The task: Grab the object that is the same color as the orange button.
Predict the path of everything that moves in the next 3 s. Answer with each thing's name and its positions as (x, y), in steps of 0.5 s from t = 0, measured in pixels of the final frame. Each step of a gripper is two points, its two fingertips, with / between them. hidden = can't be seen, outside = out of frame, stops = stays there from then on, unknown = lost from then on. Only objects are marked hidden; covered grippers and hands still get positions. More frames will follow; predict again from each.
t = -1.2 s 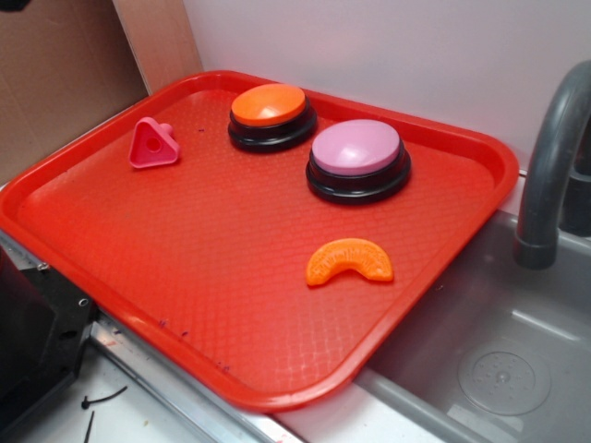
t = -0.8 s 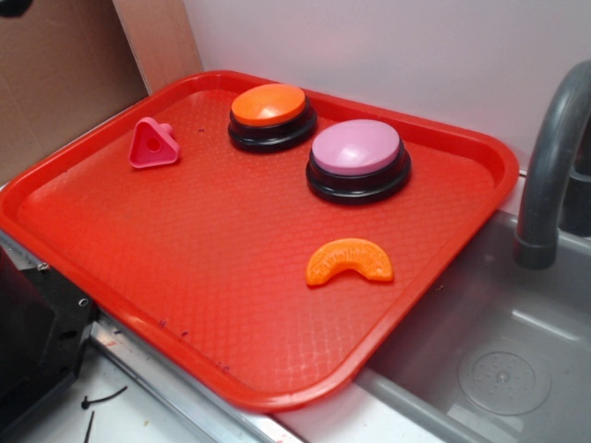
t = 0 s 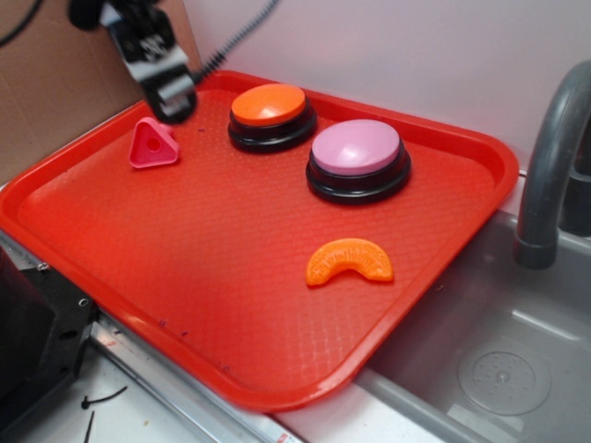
orange toy fruit slice: (350, 259) (350, 259) (350, 259) (350, 260) (343, 253) (323, 234) (303, 215)
robot's right gripper: (156, 66)/(185, 106) (266, 141)/(291, 191) (319, 199)/(349, 252) (347, 231)/(377, 289) (353, 245)/(374, 282) (342, 244)/(360, 273) (303, 206)/(323, 229)

